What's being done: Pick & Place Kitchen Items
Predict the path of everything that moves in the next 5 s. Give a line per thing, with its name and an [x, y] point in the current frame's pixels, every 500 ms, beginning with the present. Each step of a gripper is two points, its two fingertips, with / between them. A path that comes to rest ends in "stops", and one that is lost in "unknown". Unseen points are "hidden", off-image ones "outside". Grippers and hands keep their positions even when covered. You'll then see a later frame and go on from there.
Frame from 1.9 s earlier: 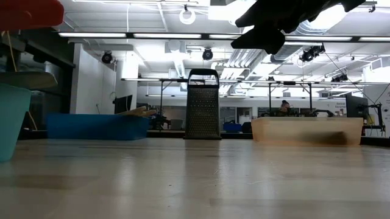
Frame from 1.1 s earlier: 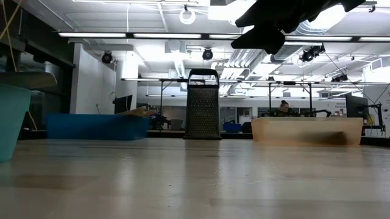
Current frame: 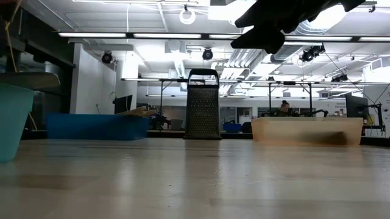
robot's left gripper: outside outside outside outside outside outside outside outside [5, 71]/[5, 71] [17, 90]/[17, 90] [33, 95]/[31, 94]

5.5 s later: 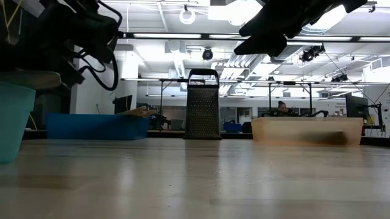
robot's left gripper: [4, 112]/outside outside outside outside outside outside outside outside outside outside outside
robot's right gripper: [241, 34]/[236, 52] [242, 35]/[236, 52] [242, 35]/[236, 52] [242, 35]/[236, 52] [242, 35]/[236, 52] [241, 37]/[235, 52] [241, 38]/[236, 54] [244, 43]/[239, 59] stops

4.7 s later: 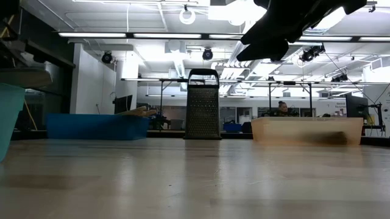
robot's left gripper: outside outside outside outside outside outside [92, 36]/[92, 36] [131, 46]/[131, 46] [128, 60]/[128, 60] [120, 65]/[120, 65] [115, 62]/[115, 62]
robot's right gripper: [243, 43]/[239, 59] [243, 43]/[239, 58] [243, 43]/[239, 58] [243, 43]/[238, 58] [243, 43]/[238, 58] [243, 43]/[238, 58] [243, 31]/[238, 48] [241, 23]/[234, 44] [259, 37]/[252, 56] [268, 43]/[260, 62] [279, 43]/[270, 62]

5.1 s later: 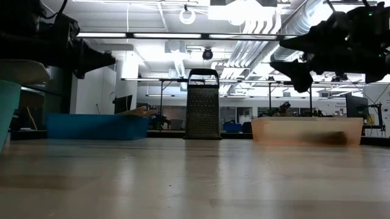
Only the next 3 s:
robot's left gripper: [114, 64]/[114, 64] [108, 63]/[108, 63] [105, 67]/[105, 67] [106, 65]/[106, 65] [107, 56]/[107, 56] [105, 68]/[105, 68] [105, 68]/[105, 68]
robot's right gripper: [279, 45]/[270, 64] [282, 47]/[272, 66] [282, 56]/[280, 70] [296, 57]/[295, 71] [302, 47]/[296, 61] stops

